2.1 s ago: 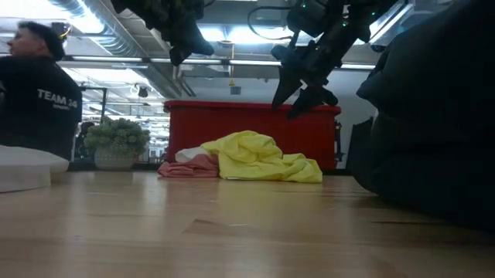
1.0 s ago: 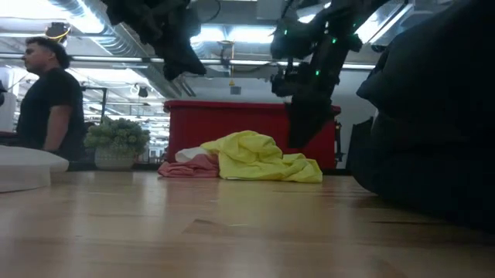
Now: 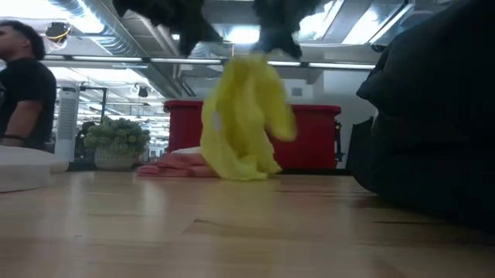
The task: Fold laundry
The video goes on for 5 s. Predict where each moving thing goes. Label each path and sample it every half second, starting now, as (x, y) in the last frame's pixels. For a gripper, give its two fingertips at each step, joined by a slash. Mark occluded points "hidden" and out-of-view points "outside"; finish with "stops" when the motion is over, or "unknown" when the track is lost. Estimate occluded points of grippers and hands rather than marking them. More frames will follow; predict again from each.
yellow shirt: (244, 120) (253, 110) (255, 108) (261, 112) (271, 110) (276, 110) (275, 108) (274, 108) (274, 109) (269, 107) (251, 88)
robot's left gripper: (222, 38)/(222, 38) outside (213, 38)/(213, 31) (219, 60)/(227, 52) (245, 49)/(256, 46) (260, 55)/(272, 55) (268, 43)/(279, 41) (252, 46)/(264, 46) (248, 56)/(260, 55) (252, 65)/(252, 65) outside
robot's right gripper: (251, 52)/(251, 52) outside outside outside outside outside outside outside outside outside outside

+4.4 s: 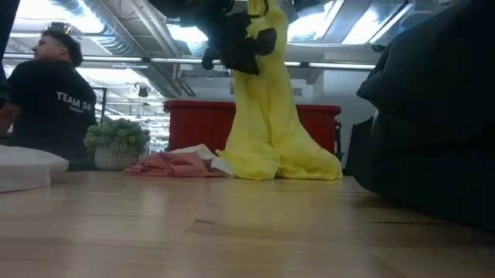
yellow shirt: (273, 111) (254, 92) (236, 73) (221, 73) (215, 77) (183, 89) (137, 95) (165, 93) (189, 90) (212, 89) (198, 95)
robot's left gripper: (256, 70)/(257, 70) (211, 10)/(211, 10) outside outside outside outside outside outside outside outside outside
robot's right gripper: outside (282, 4)/(282, 4) outside outside outside outside outside outside outside outside outside

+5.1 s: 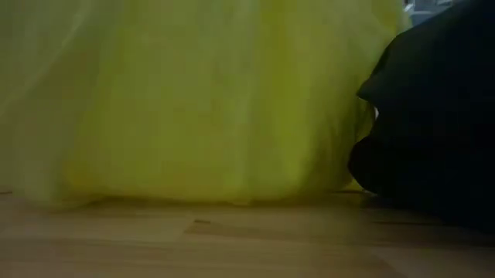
yellow shirt: (193, 97) (174, 109) (167, 124) (176, 140) (173, 150) (165, 159) (162, 165) stops
robot's left gripper: outside outside outside (162, 28)/(162, 28) (163, 71)/(163, 71) (157, 71)/(161, 73) (155, 47)/(159, 42) (105, 53)/(106, 44) (114, 83)/(113, 72) (154, 144)/(154, 144) (121, 152)/(121, 152)
robot's right gripper: outside outside (264, 23)/(264, 23) (277, 74)/(277, 74) (276, 99)/(276, 99) (282, 98)/(288, 104) (273, 34)/(275, 47) (297, 68)/(296, 79) (265, 88)/(268, 103) (257, 133)/(257, 133) (283, 147)/(283, 147)

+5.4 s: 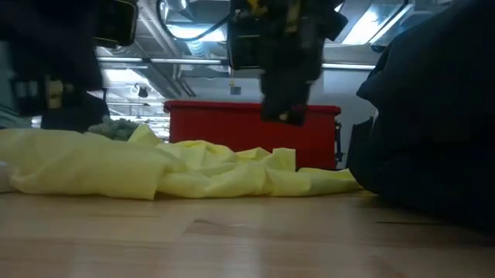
yellow shirt: (162, 168) (162, 168) (161, 171) (159, 187) stops
robot's left gripper: (102, 92)/(102, 92) (166, 136)/(166, 136) (144, 190)/(144, 190) outside (68, 13)/(68, 13) (140, 62)/(140, 62) (152, 87)/(152, 87) (150, 114)/(156, 112) (120, 142)/(133, 137) (130, 154)/(144, 149) (139, 158)/(141, 158)
robot's right gripper: (264, 114)/(264, 114) (243, 145)/(243, 145) (265, 178)/(265, 178) (292, 142)/(292, 142) (256, 79)/(256, 79) (272, 116)/(272, 116) (262, 124)/(262, 124) (251, 106)/(251, 106) (258, 109)/(258, 109) stops

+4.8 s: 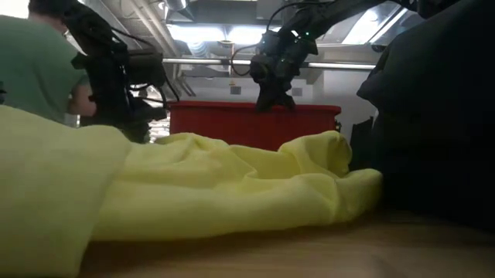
robot's left gripper: (126, 169)/(138, 166) (143, 129)/(143, 129) (89, 105)/(89, 105) (54, 110)/(54, 110) (61, 106)/(62, 105) (105, 83)/(107, 81) (113, 75)/(115, 73) (107, 66)/(109, 63) outside outside outside
robot's right gripper: (257, 109)/(257, 109) (258, 110)/(258, 110) (259, 110)/(259, 110) (272, 116)/(272, 116) (256, 131)/(256, 131) (251, 166)/(251, 166) (242, 131)/(242, 131) (283, 57)/(283, 57) (335, 5)/(335, 5) outside outside

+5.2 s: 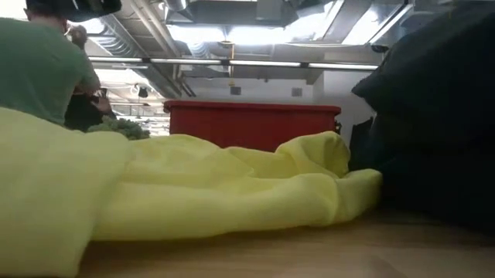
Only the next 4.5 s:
dark folded jeans: (432, 124) (425, 151) (422, 153) (422, 149) (422, 144) (421, 144) (412, 151) (407, 152) stops
robot's right gripper: outside outside (418, 219)/(418, 219) (385, 119)/(385, 119) outside outside (460, 170)/(460, 170) (376, 124)/(377, 125) (384, 145)/(372, 154) (352, 172)/(345, 175)

